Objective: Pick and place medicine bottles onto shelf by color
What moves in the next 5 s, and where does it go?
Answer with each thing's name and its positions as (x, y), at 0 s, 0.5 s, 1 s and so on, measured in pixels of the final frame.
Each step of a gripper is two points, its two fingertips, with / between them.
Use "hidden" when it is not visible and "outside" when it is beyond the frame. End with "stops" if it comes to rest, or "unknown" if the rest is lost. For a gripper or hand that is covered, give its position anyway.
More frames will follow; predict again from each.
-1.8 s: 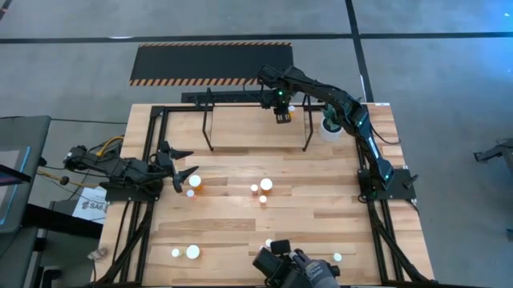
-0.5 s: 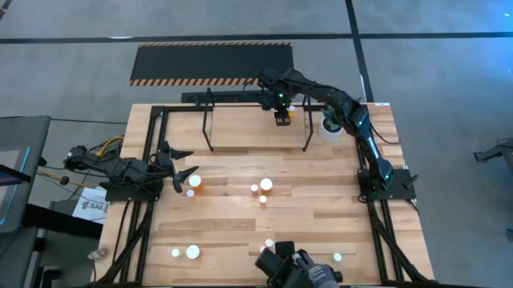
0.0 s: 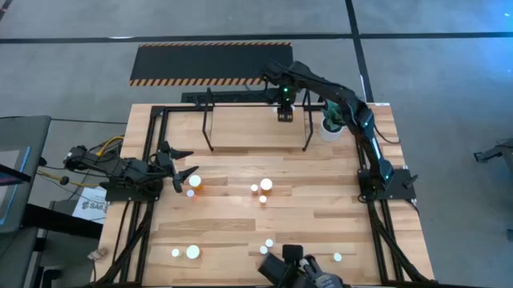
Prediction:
robot's right gripper: (283, 115)/(284, 106) (290, 118)/(295, 109) (304, 138)/(311, 132) (309, 160)/(312, 151) (280, 187)/(281, 177) (269, 183)/(270, 171) (264, 188)/(265, 176) (266, 191)/(265, 175) (265, 194)/(265, 177) stops

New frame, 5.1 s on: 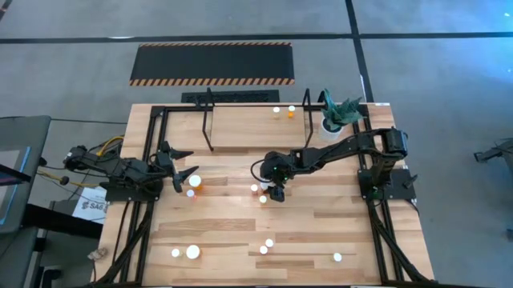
large orange bottle with white cap: (266, 186) (266, 186) (269, 174) (271, 161) (263, 141) (256, 122) hidden hidden (257, 110) stops
robot's right gripper: (263, 193)/(263, 180) (263, 192)/(264, 181) (264, 190)/(265, 180) (268, 167)/(269, 156) (265, 137)/(267, 126) (251, 123)/(254, 113) (251, 117)/(256, 108) (255, 115)/(260, 107) stops

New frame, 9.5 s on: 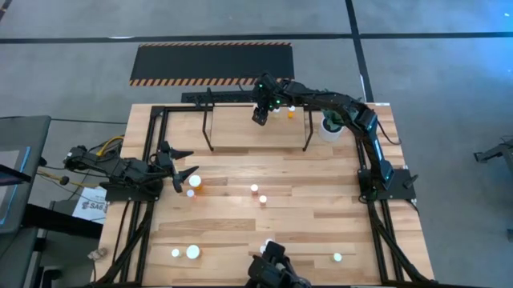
robot's right gripper: (253, 113)/(258, 104) (253, 113)/(258, 104) (254, 113)/(258, 104) (254, 114)/(258, 104) (254, 115)/(259, 105) (254, 115)/(259, 105) (254, 115)/(259, 106) (254, 115)/(260, 103) (258, 114)/(266, 101) (275, 106)/(284, 96) (299, 114)/(309, 103)

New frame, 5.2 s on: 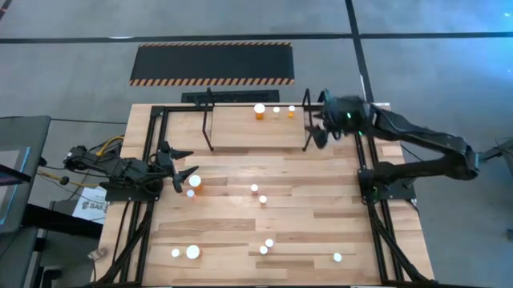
small pink bottle with white cap: (254, 190) (254, 190) (254, 190) (254, 190) (254, 190) (254, 190) (254, 190) (254, 190) (251, 182) (243, 164) (236, 153)
robot's left gripper: (194, 153)/(199, 166) (194, 153)/(199, 166) (194, 153)/(199, 166) (194, 153)/(199, 166) (194, 153)/(199, 166) (194, 153)/(199, 166) (194, 153)/(199, 166) (194, 153)/(199, 166) (194, 153)/(199, 166) (194, 153)/(199, 166) (184, 139)/(192, 149)
robot's right gripper: (304, 129)/(312, 117) (301, 171)/(304, 156) (274, 195)/(275, 177) (257, 194)/(257, 177) (249, 195)/(248, 180) (251, 194)/(250, 180) (252, 193)/(251, 181) (253, 194)/(252, 186) (251, 185)/(250, 178) (243, 166)/(243, 160) (234, 155)/(234, 148)

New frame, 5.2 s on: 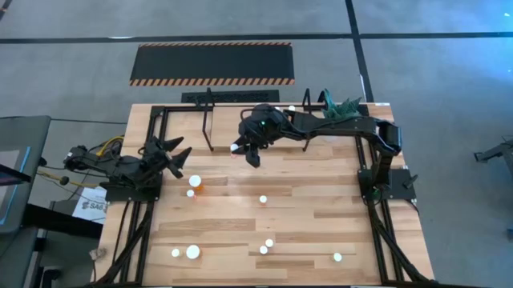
small pink bottle with white cap: (234, 151) (232, 149) (239, 146) (246, 143) (251, 139) (250, 132) (247, 130) (243, 132) (243, 133) (244, 134) (243, 127)
robot's left gripper: (184, 138)/(191, 147) (179, 135)/(185, 138) (191, 137)/(192, 142) (218, 135)/(225, 145) (232, 135)/(239, 147) (237, 131)/(244, 142) (239, 125)/(246, 137) (240, 126)/(245, 136) (242, 129)/(245, 135) (243, 131)/(245, 134) (240, 123)/(242, 127)
robot's right gripper: (232, 152)/(233, 146) (230, 151)/(230, 144) (230, 153)/(231, 146) (242, 143)/(243, 136) (250, 142)/(250, 135) (248, 135)/(248, 127) (245, 133)/(245, 125) (242, 135)/(242, 127) (242, 136)/(241, 128) (243, 139)/(242, 129) (265, 131)/(264, 120)

